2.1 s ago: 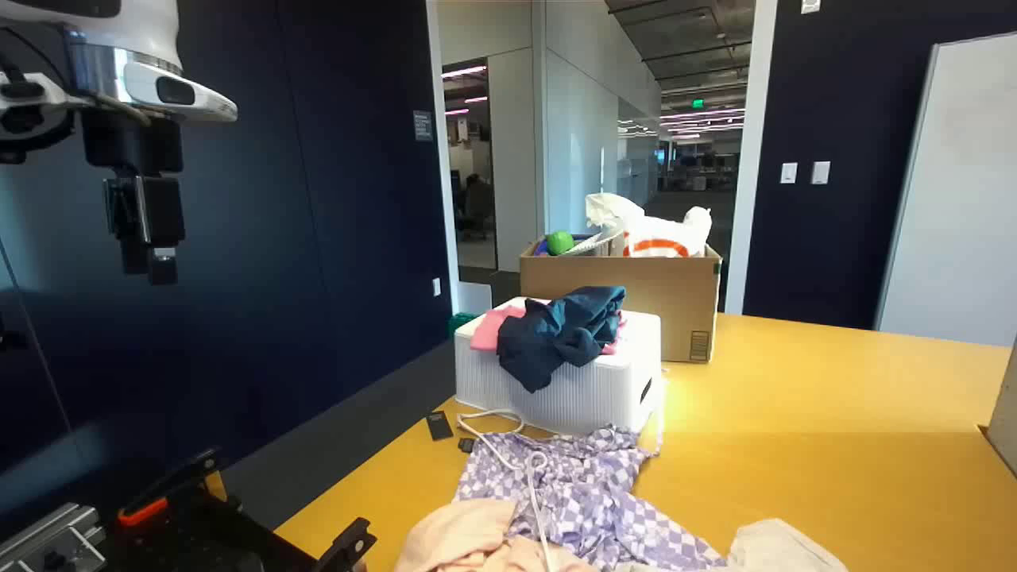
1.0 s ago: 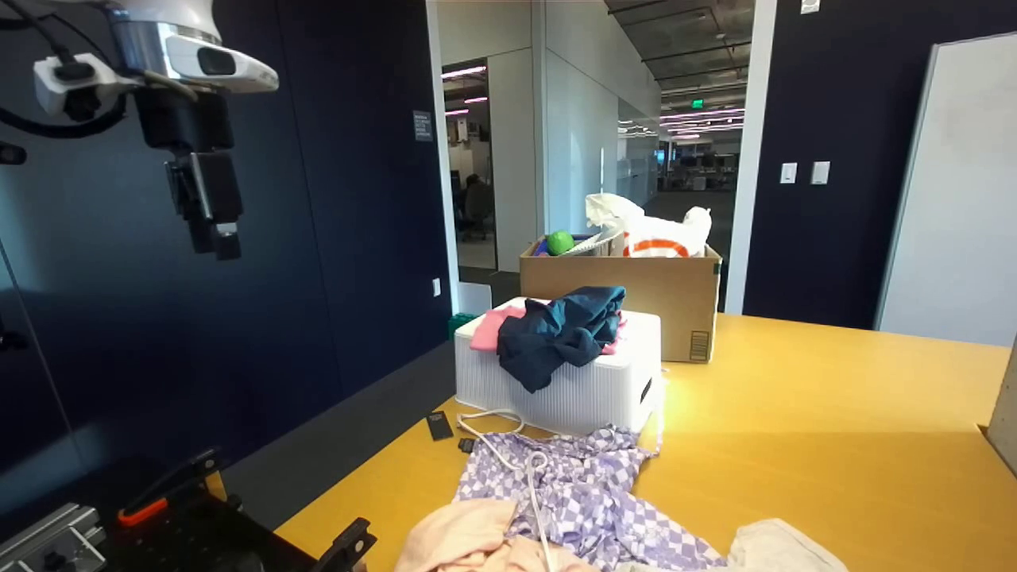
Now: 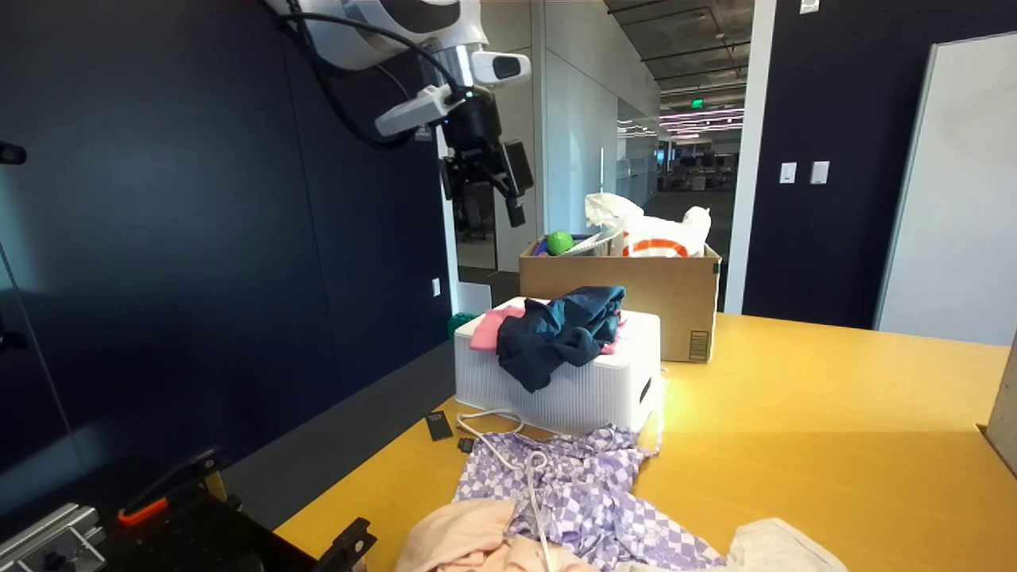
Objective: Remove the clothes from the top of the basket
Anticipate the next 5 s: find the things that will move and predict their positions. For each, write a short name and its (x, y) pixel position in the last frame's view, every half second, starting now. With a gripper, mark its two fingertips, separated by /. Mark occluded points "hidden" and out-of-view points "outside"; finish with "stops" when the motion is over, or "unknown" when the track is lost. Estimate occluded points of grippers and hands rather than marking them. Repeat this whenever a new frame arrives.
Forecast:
gripper: (518, 224)/(477, 225) (540, 222)/(497, 221) (565, 217)/(521, 218) (555, 257)/(514, 254) (555, 287)/(514, 282) (554, 306)/(513, 300) (560, 315)/(518, 312) (566, 313)/(523, 312) (550, 320)/(509, 320) (549, 325)/(510, 325) (561, 332)/(520, 331)

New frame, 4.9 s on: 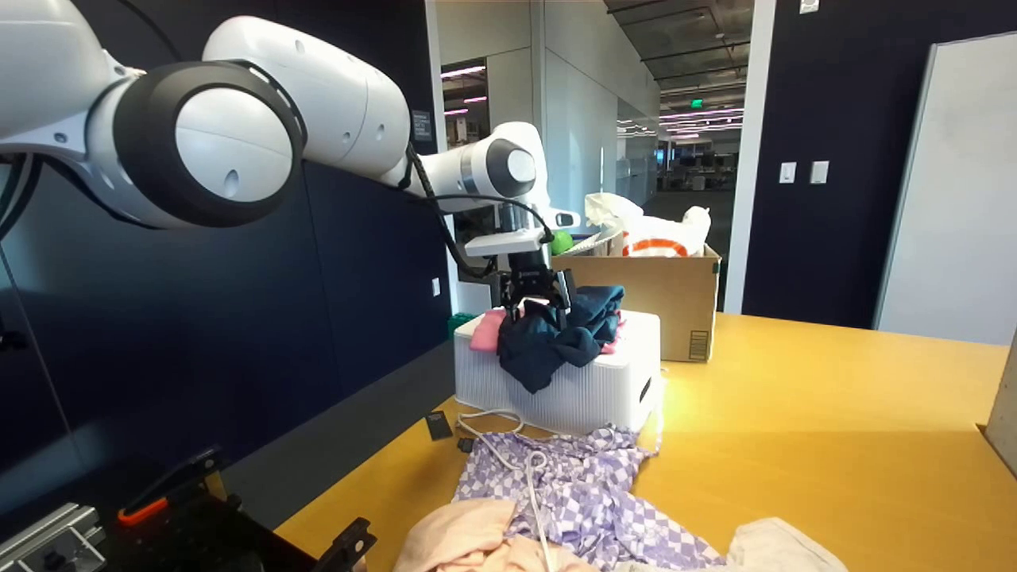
dark blue garment: (559, 334) (559, 335) (562, 338) (569, 330) (563, 306) (552, 306) (539, 315) (502, 332) (499, 381) (519, 441) (535, 467)
gripper: (561, 330)/(520, 329) (560, 334)/(520, 334) (549, 341)/(529, 340) (554, 319)/(550, 319) (563, 266)/(560, 266) (546, 232)/(543, 232) (541, 230)/(540, 230) (498, 242)/(496, 242) (494, 287)/(493, 287) (526, 379)/(526, 378) (562, 408)/(564, 400)

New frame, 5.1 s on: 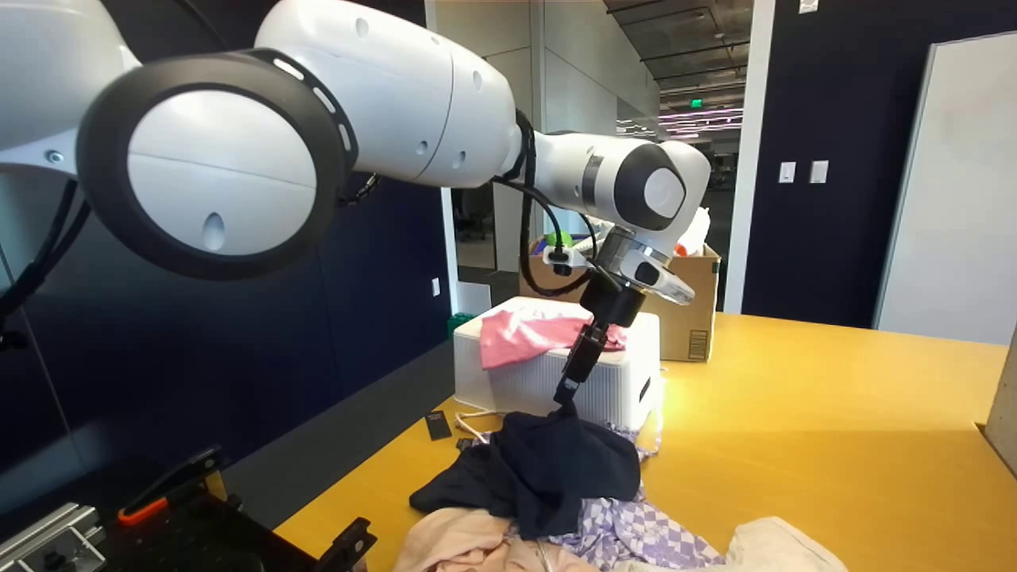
gripper: (560, 405)/(563, 397) (551, 337)/(551, 327) (589, 311)/(575, 295) (586, 336)/(565, 322) (590, 327)/(566, 316) (591, 330)/(567, 318) (589, 334)/(565, 322) (570, 344)/(546, 332) (567, 351)/(549, 341) (565, 347)/(560, 344) (568, 339)/(565, 337)

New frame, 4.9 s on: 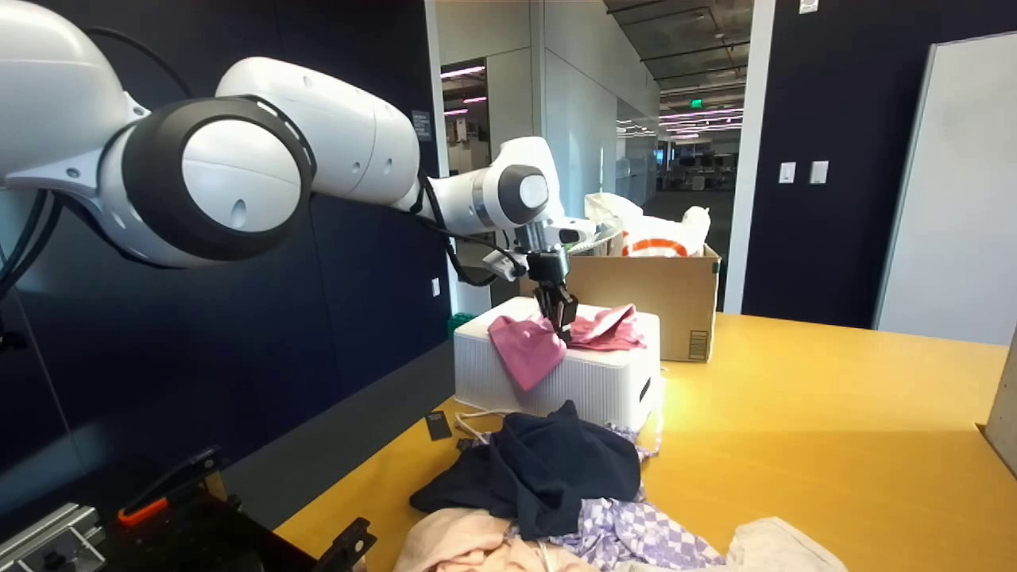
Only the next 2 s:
pink cloth: (559, 340) (559, 341) (558, 342) (535, 379) (511, 416)
gripper: (566, 342)/(564, 340) (577, 300)/(576, 298) (551, 289)/(552, 289) (525, 307)/(527, 307) (510, 369)/(516, 372)

